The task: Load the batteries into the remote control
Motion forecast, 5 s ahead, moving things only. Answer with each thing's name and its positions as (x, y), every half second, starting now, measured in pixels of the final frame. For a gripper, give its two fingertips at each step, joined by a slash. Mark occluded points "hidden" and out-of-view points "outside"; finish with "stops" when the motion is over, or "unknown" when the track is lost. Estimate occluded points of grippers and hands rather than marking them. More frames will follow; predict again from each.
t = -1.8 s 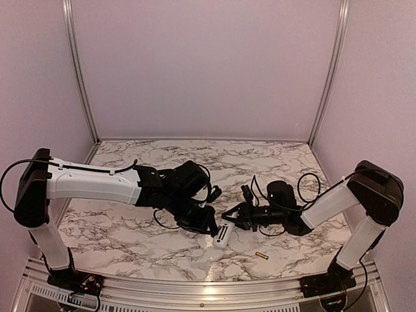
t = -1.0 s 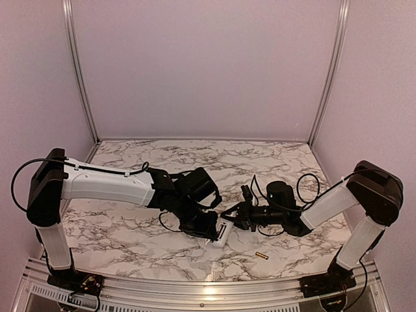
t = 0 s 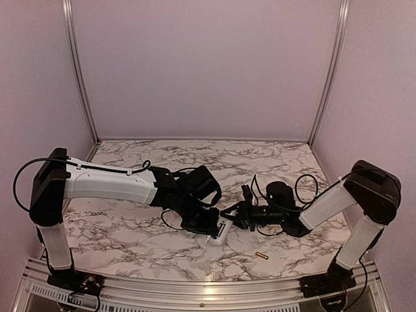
white remote control: (224, 228) (224, 228) (224, 228) (223, 228) (222, 230) (220, 233) (219, 235) stops
robot's left gripper: (214, 233)/(216, 233) (211, 230)/(217, 231) (210, 230)/(218, 231) (205, 221)/(219, 222) (196, 209)/(202, 221) (208, 227)/(207, 242) (215, 236)/(213, 249) (217, 241)/(215, 251) (217, 243)/(216, 251) (219, 245)/(218, 249) (219, 245)/(219, 247)
robot's right gripper: (221, 214)/(223, 217) (220, 214)/(222, 217) (220, 213)/(221, 216) (219, 214)/(221, 218) (217, 216)/(218, 218) (214, 217)/(215, 220) (213, 222)/(214, 224) stops

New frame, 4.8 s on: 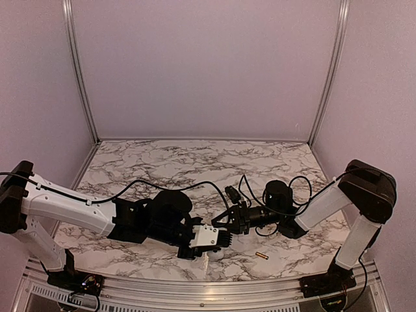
white remote control: (219, 237) (219, 237) (220, 237) (226, 227) (233, 215) (235, 214) (247, 208) (267, 200) (278, 200) (282, 200) (282, 201)
black and gold battery: hidden hidden (216, 241) (221, 232) (228, 222) (230, 221) (242, 213) (261, 205) (272, 205) (276, 205) (276, 206)
black and gold battery: (262, 255) (262, 255) (262, 255) (262, 255) (262, 255) (262, 255) (262, 255) (262, 255) (262, 255) (262, 255) (244, 254)
robot's left gripper: (219, 245)/(219, 248) (218, 243)/(218, 245) (218, 235)/(218, 242) (200, 189)/(216, 217) (217, 206)/(231, 216) (224, 214)/(232, 219) (221, 212)/(235, 225) (243, 233)/(245, 248) (255, 248)/(254, 262) (264, 254)/(263, 264) (250, 257)/(250, 259)
robot's right gripper: (212, 223)/(213, 225) (212, 220)/(212, 223) (213, 221)/(214, 224) (223, 206)/(223, 208) (229, 202)/(230, 203) (230, 202)/(232, 203) (239, 193)/(241, 194) (268, 186)/(270, 188) (278, 187)/(280, 189) stops

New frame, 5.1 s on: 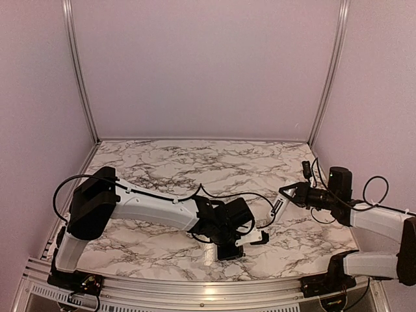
white remote control: (281, 201) (278, 203) (272, 204) (260, 203) (248, 202) (245, 201) (242, 201) stops
black and gold battery: (276, 207) (273, 209) (267, 209) (254, 208) (242, 207) hidden hidden hidden hidden hidden hidden
black and gold battery: (240, 254) (220, 246) (211, 234) (222, 210) (231, 191) (234, 197) (236, 202) (238, 201) (240, 201) hidden hidden
robot's left gripper: (239, 253)/(239, 255) (203, 241)/(204, 243) (198, 242)/(199, 244) (205, 223)/(206, 225) (230, 193)/(232, 194) (238, 197)/(239, 198) (236, 200)/(238, 201) (237, 200)/(240, 201) (236, 200)/(242, 203) (235, 199)/(242, 203) (234, 198)/(236, 199)
robot's right gripper: (280, 190)/(282, 192) (278, 193)/(280, 194) (272, 193)/(274, 195) (259, 192)/(260, 193) (245, 190)/(246, 191) (239, 189)/(240, 191) stops

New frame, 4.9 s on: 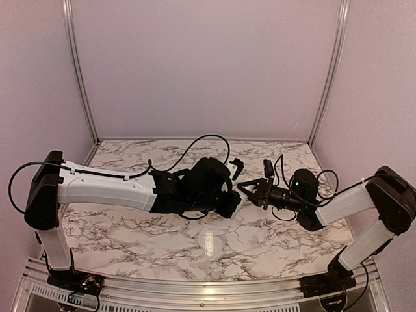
white remote control: (240, 200) (239, 202) (238, 202) (239, 201) (239, 201) (239, 201) (237, 204) (228, 209) (221, 222) (218, 224) (216, 225)
black and gold battery: hidden (232, 205) (232, 205) (232, 204) hidden hidden (230, 208) (224, 214) (217, 226) (215, 229) (213, 230)
black and gold battery: hidden (235, 206) (235, 206) (235, 205) hidden hidden (233, 208) (227, 215) (220, 227) (218, 229) (216, 230)
robot's left gripper: (236, 199)/(238, 200) (222, 190)/(225, 192) (233, 186)/(236, 187) (236, 190)/(238, 191) (238, 194)/(240, 195) (231, 192)/(242, 199) (223, 181)/(238, 194) (216, 207)/(219, 223) (215, 215)/(216, 226) (216, 215)/(216, 225) (217, 218)/(218, 226)
robot's right gripper: (238, 186)/(238, 188) (237, 188)/(237, 191) (235, 189)/(235, 193) (235, 187)/(235, 191) (236, 185)/(235, 188) (236, 186)/(236, 189) (234, 192)/(234, 194) (221, 199)/(222, 201) (213, 209)/(214, 210) (211, 211)/(212, 213) (209, 212)/(210, 213)

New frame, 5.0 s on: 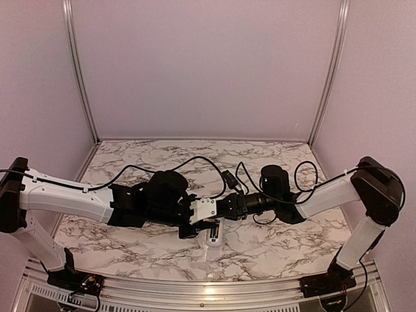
white remote control: (216, 225) (217, 227) (219, 230) (220, 231) (220, 233) (221, 232) (221, 231) (217, 222) (221, 210) (221, 206) (223, 203)
black and gold battery: (213, 230) (214, 233) (215, 236) (216, 239) (218, 241) hidden hidden hidden (218, 217) (218, 213) (220, 209)
black and gold battery: (216, 230) (217, 233) (219, 236) (220, 239) (221, 241) hidden hidden hidden (221, 218) (221, 213) (223, 210)
robot's left gripper: (217, 218)/(217, 226) (216, 223)/(216, 229) (218, 228)/(218, 231) (219, 232)/(219, 234) (220, 234)/(220, 236) (219, 235)/(219, 238) (220, 245)/(220, 247) (211, 226)/(212, 236) (199, 195)/(212, 212) (211, 210)/(221, 219) (214, 209)/(222, 215)
robot's right gripper: (210, 212)/(210, 213) (209, 214)/(210, 215) (211, 218)/(212, 219) (211, 220)/(213, 222) (212, 223)/(214, 224) (212, 222)/(214, 224) (212, 219)/(214, 220) (213, 207)/(214, 208) (215, 198)/(216, 199) (215, 195)/(216, 195) (217, 192)/(217, 192)

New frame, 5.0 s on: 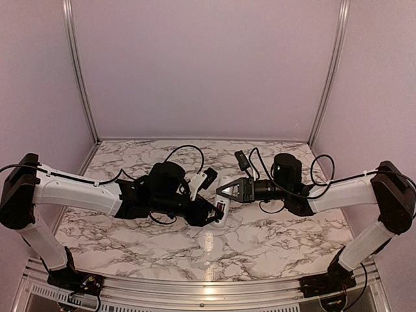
white remote control: (223, 203) (226, 204) (231, 205) (236, 207) (237, 208) (235, 208) (231, 208) stops
black and gold battery: (220, 209) (222, 210) (226, 211) (231, 212) (231, 212) (229, 212) (224, 212) (222, 212) (221, 211) (220, 212) hidden
black and gold battery: (223, 210) (226, 211) (229, 211) (233, 212) (233, 213) (231, 213) (227, 213) (224, 213) (223, 213) (222, 213) hidden
white battery cover: (194, 231) (195, 231) (195, 231) (195, 231) (198, 226) (202, 218) (211, 211) (218, 210) (220, 210) stops
robot's left gripper: (214, 209)/(222, 214) (196, 207)/(211, 218) (179, 224)/(193, 234) (184, 228)/(195, 236) (186, 230)/(193, 236) (187, 229)/(192, 234) (203, 215)/(208, 219) (210, 215)/(216, 218) stops
robot's right gripper: (217, 192)/(217, 192) (230, 194)/(231, 196) (234, 195)/(236, 197) (233, 196)/(235, 197) (233, 195)/(235, 197) (232, 196)/(234, 198) (227, 196)/(229, 198) stops

